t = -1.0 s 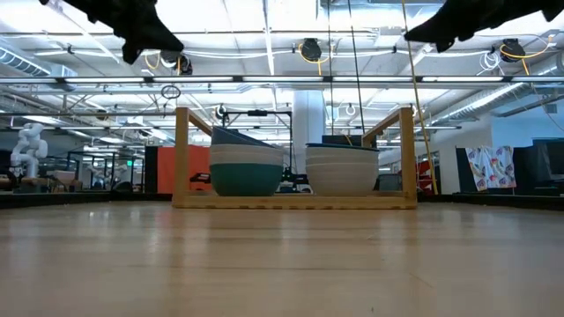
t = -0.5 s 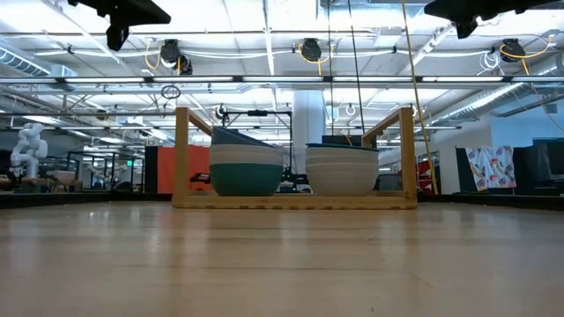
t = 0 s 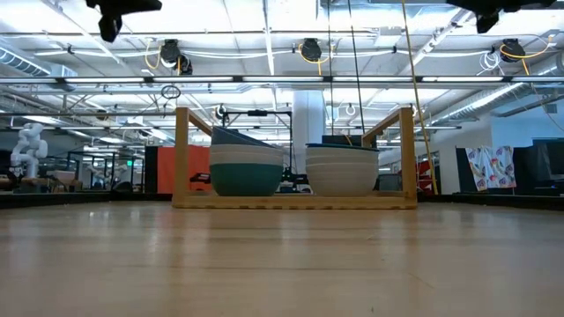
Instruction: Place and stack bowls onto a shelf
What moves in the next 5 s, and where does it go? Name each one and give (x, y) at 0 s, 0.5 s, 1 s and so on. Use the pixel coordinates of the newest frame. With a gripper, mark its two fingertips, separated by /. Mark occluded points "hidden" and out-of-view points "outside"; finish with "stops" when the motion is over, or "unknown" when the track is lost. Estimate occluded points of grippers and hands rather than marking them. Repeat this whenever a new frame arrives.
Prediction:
left gripper: (108, 41)/(162, 6) (90, 40)/(137, 4) (71, 38)/(112, 2) (52, 37)/(86, 0) (85, 64)/(123, 15) (100, 91)/(139, 45) (103, 109)/(145, 71) (105, 124)/(148, 94) (105, 136)/(151, 114) (103, 144)/(152, 125) (102, 146)/(152, 125)
right gripper: (480, 33)/(446, 2) (493, 29)/(461, 1) (506, 24)/(475, 1) (519, 19)/(490, 0) (485, 50)/(452, 14) (465, 85)/(432, 41) (461, 99)/(428, 56) (460, 110)/(424, 72) (460, 123)/(422, 90) stops

